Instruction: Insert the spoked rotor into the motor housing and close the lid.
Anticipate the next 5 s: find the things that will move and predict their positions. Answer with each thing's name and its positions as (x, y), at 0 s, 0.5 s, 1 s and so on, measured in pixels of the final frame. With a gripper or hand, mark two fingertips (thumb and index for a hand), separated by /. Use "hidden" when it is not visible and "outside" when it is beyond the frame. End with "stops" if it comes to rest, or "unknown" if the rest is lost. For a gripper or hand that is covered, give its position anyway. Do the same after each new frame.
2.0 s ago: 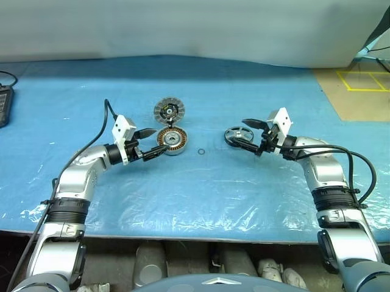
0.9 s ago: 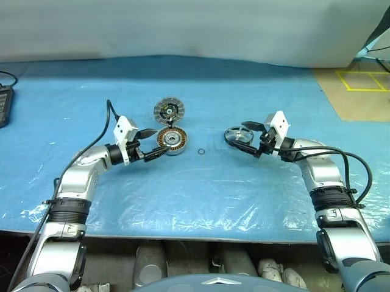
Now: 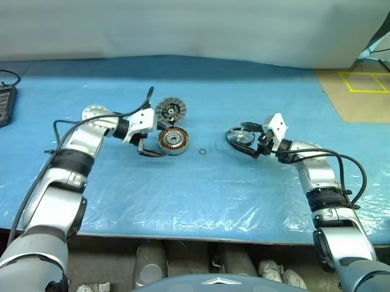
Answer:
motor housing with copper coils: (174, 141) (176, 141) (180, 139) (180, 139) (180, 139) (177, 143) (186, 154) (197, 168) (206, 172) stops
round finned lid with circuit board: (171, 111) (174, 111) (174, 109) (174, 109) (174, 109) (171, 113) (183, 123) (197, 134) (207, 138) stops
left gripper: (171, 130)/(166, 155) (173, 139)/(163, 163) (177, 136)/(167, 160) (182, 134)/(171, 156) (181, 137)/(171, 160) (178, 144)/(172, 155) (185, 154)/(179, 166) (193, 168)/(186, 179) (200, 170)/(192, 182) (204, 162)/(189, 182) (193, 149)/(184, 168)

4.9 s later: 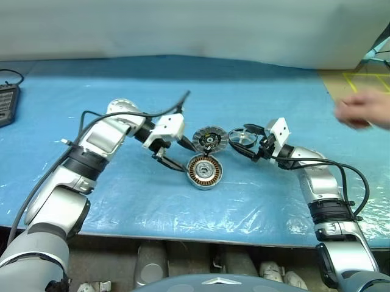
motor housing with copper coils: (204, 172) (203, 172) (185, 148) (172, 132) (173, 132) (174, 132) (174, 132) (175, 131) (175, 131) (175, 131) (177, 135)
round finned lid with circuit board: (210, 140) (204, 139) (192, 120) (184, 106) (185, 105) (185, 105) (185, 105) (187, 105) (187, 105) (186, 105) (185, 109)
left gripper: (197, 151)/(186, 171) (177, 140)/(178, 158) (173, 138)/(177, 156) (168, 134)/(173, 151) (161, 125)/(161, 143) (168, 125)/(163, 144) (171, 131)/(166, 143) (172, 130)/(167, 141) (175, 128)/(169, 145) (176, 133)/(171, 145) (179, 137)/(174, 148)
human hand: (337, 117)/(336, 106) (218, 132)/(215, 123) (192, 115)/(191, 106) (204, 91)/(200, 83) outside outside outside outside outside outside outside

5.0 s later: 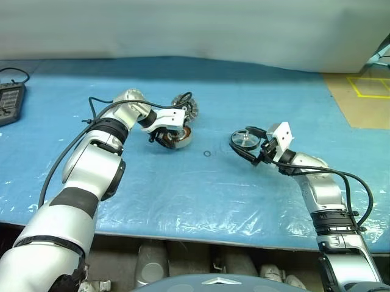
motor housing with copper coils: (177, 135) (185, 156) (193, 162) (196, 168) (197, 171) (195, 172) (194, 172) (192, 173) (188, 175) stops
round finned lid with circuit board: (185, 109) (195, 128) (202, 134) (204, 140) (213, 145) (212, 145) (210, 144) (211, 149) (209, 152) (207, 153) (206, 152)
left gripper: (179, 137)/(174, 148) (186, 155)/(181, 170) (195, 162)/(191, 177) (198, 167)/(195, 183) (204, 169)/(202, 192) (194, 139)/(198, 161) (178, 130)/(187, 150) (168, 142)/(179, 162) (165, 148)/(177, 168) stops
right gripper: (245, 128)/(229, 144) (243, 127)/(227, 143) (240, 127)/(226, 142) (239, 126)/(224, 141) (236, 124)/(223, 140) (235, 127)/(223, 144) (230, 134)/(219, 152) (221, 140)/(213, 162) (210, 143)/(205, 165) (203, 145)/(199, 162) (201, 148)/(199, 158)

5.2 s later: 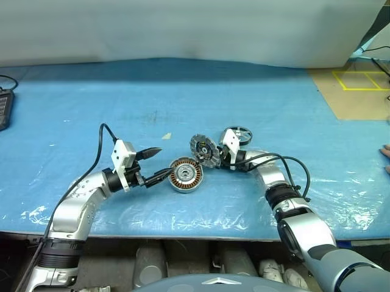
round finned lid with circuit board: (205, 151) (206, 151) (205, 151) (204, 151) (201, 150) (199, 149) (200, 149) (201, 149) (200, 149) (197, 147) (194, 145)
small dark ring washer: hidden hidden hidden hidden hidden hidden hidden hidden (202, 175) (185, 173) (188, 171)
left gripper: (162, 149)/(174, 169) (161, 148)/(174, 168) (162, 148)/(174, 168) (161, 149)/(173, 168) (160, 150)/(172, 169) (160, 151)/(172, 170) (161, 151)/(173, 170) (163, 151)/(175, 170) (165, 154)/(177, 173) (161, 158)/(173, 177) (157, 158)/(170, 177)
right gripper: (200, 149)/(199, 156) (202, 150)/(201, 156) (202, 149)/(201, 156) (199, 150)/(199, 157) (197, 150)/(197, 157) (196, 149)/(196, 156) (198, 151)/(197, 156) (206, 160)/(205, 166) (200, 172)/(199, 178) (184, 170)/(183, 177) (186, 168)/(186, 175)

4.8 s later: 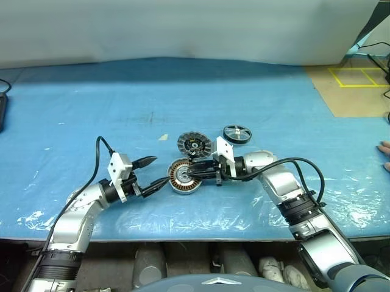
right gripper: (188, 168)/(187, 175) (185, 168)/(184, 175) (182, 169)/(182, 175) (181, 163)/(180, 182) (180, 161)/(180, 181) (182, 166)/(182, 174) (183, 169)/(183, 175) (184, 172)/(185, 176) stops

